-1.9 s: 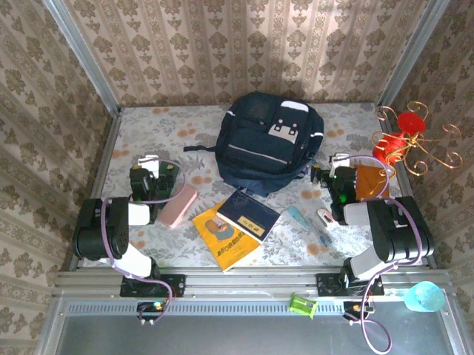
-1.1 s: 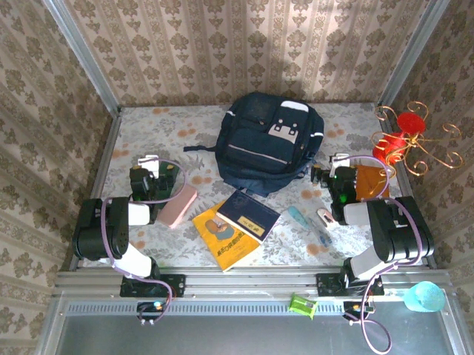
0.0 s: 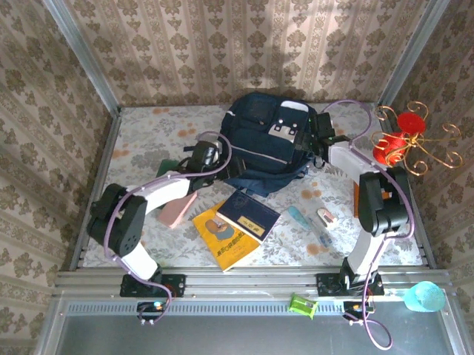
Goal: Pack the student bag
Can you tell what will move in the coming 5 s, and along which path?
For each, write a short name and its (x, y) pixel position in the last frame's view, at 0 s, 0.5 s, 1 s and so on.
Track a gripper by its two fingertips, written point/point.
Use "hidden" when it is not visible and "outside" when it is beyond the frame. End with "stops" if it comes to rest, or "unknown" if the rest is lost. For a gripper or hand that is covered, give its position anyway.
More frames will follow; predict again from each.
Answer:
navy backpack: (268, 143) (268, 143) (262, 144) (252, 141) (248, 139) (249, 139) (247, 138) (241, 138) (238, 138) (243, 137) (250, 138)
left gripper: (244, 163)/(243, 169) (246, 163)/(244, 169) (219, 153)/(218, 157) (201, 130)/(202, 135) (190, 128)/(191, 136) (199, 150)/(199, 160) (220, 177)/(218, 185) (232, 185)/(230, 192) (239, 175)/(237, 180) (236, 171)/(235, 175) (228, 171)/(227, 175)
right gripper: (298, 136)/(298, 147) (305, 135)/(304, 143) (300, 154)/(300, 157) (275, 157)/(276, 161) (272, 160)/(272, 167) (271, 163)/(271, 169) (267, 161)/(268, 165) (261, 151)/(262, 155) (256, 147)/(258, 151) (262, 149)/(264, 153) (273, 151)/(275, 154)

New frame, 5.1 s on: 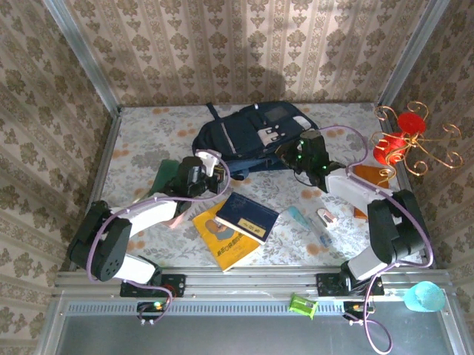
navy backpack: (253, 138) (244, 137) (245, 136) (254, 139) (261, 141) (264, 142) (267, 141) (263, 141) (256, 142) (251, 143) (250, 143)
dark blue book: (247, 217) (247, 217) (247, 217) (252, 219) (256, 220) (256, 220) (256, 220) (258, 220) (261, 222) stops
left gripper: (226, 172)/(224, 175) (241, 174)/(240, 177) (244, 175)/(243, 178) (232, 175)/(231, 179) (227, 175)/(226, 178) (239, 174)/(238, 177) (243, 179)/(241, 183) (242, 183)/(240, 186) (238, 185)/(237, 189) stops
right gripper: (276, 151)/(278, 155) (281, 141)/(281, 145) (255, 158)/(255, 163) (272, 156)/(272, 160) (284, 152)/(284, 156) (274, 153)/(274, 159) (267, 167)/(267, 172) (277, 167)/(278, 171) (284, 158)/(285, 161) (283, 155)/(282, 161) (269, 171)/(269, 178)

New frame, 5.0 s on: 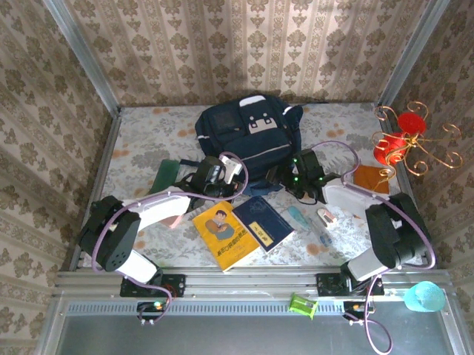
navy backpack: (250, 143) (253, 142) (253, 139) (249, 142) (245, 142) (241, 141) (240, 141) (237, 142) stops
left gripper: (240, 186)/(238, 190) (239, 187)/(237, 191) (235, 183)/(234, 186) (240, 187)/(239, 190) (240, 188)/(239, 192) (235, 186)/(234, 190) (212, 179)/(211, 182) (204, 179)/(203, 183) (205, 178)/(206, 182) (237, 171)/(233, 183) (264, 167)/(256, 179)
right gripper: (268, 172)/(268, 180) (282, 174)/(283, 178) (290, 158)/(291, 161) (289, 160)/(289, 168) (283, 168)/(282, 175) (275, 177)/(276, 181) (277, 175)/(278, 179) (273, 173)/(273, 177) (277, 160)/(276, 168) (278, 170)/(279, 174) (278, 173)/(279, 177)

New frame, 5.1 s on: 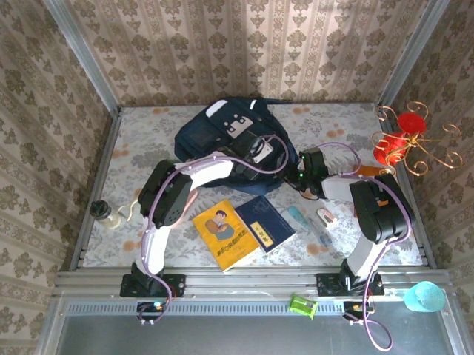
left gripper: (267, 166)/(259, 178) (256, 151)/(250, 161) (245, 136)/(241, 143) (233, 124)/(231, 131) (221, 126)/(219, 136) (237, 189)/(237, 200) (242, 198)/(241, 208) (248, 206)/(246, 215) (252, 210)/(249, 218) (255, 205)/(252, 214) (259, 200)/(256, 211)
right gripper: (278, 174)/(279, 177) (272, 174)/(273, 178) (266, 174)/(267, 179) (261, 175)/(261, 180) (260, 175)/(259, 186) (266, 203)/(267, 214) (268, 206)/(269, 216) (270, 210)/(271, 219) (271, 213)/(272, 221) stops

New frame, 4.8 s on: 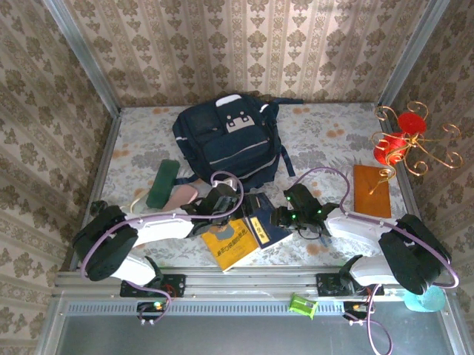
dark blue book: (264, 220) (264, 219) (264, 219) (263, 214) (259, 195) (255, 180) (265, 169) (288, 156) (293, 163) (293, 166) (291, 169)
left gripper: (258, 200)/(255, 211) (261, 200)/(257, 210) (262, 201)/(258, 209) (259, 199)/(257, 204) (249, 184)/(248, 189) (241, 170)/(240, 175) (239, 159)/(239, 169) (256, 171)/(248, 183) (254, 172)/(247, 182) (253, 174)/(247, 181) (254, 161)/(250, 165)
right gripper: (270, 214)/(271, 222) (270, 214)/(271, 222) (270, 214)/(271, 222) (271, 211)/(272, 219) (276, 193)/(277, 203) (268, 181)/(270, 189) (273, 173)/(275, 178) (293, 164)/(295, 169) (298, 172)/(300, 176) stops

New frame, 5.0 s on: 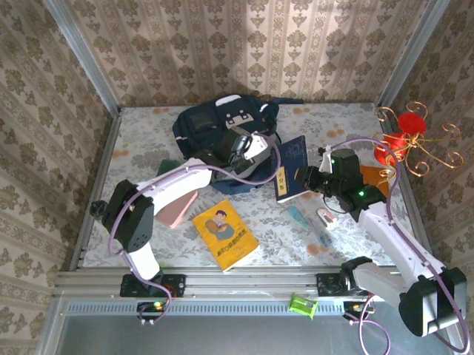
dark blue book: (291, 169) (267, 168) (249, 158) (235, 142) (229, 138) (226, 138) hidden hidden hidden hidden hidden
left gripper: (254, 161)/(250, 165) (255, 150)/(252, 153) (254, 142)/(251, 145) (251, 136)/(249, 140) (247, 132)/(245, 135) (246, 131)/(244, 135) (225, 174)/(223, 184) (209, 215)/(209, 227) (209, 230)/(208, 238) (212, 227)/(211, 235) (201, 212)/(202, 219)
right gripper: (295, 174)/(297, 178) (272, 171)/(274, 175) (254, 160)/(256, 164) (240, 145)/(241, 149) (240, 138)/(243, 146) (254, 136)/(253, 149) (249, 183)/(250, 195) (238, 216)/(241, 226) (232, 221)/(234, 229) (235, 219)/(237, 227) (232, 216)/(235, 224)

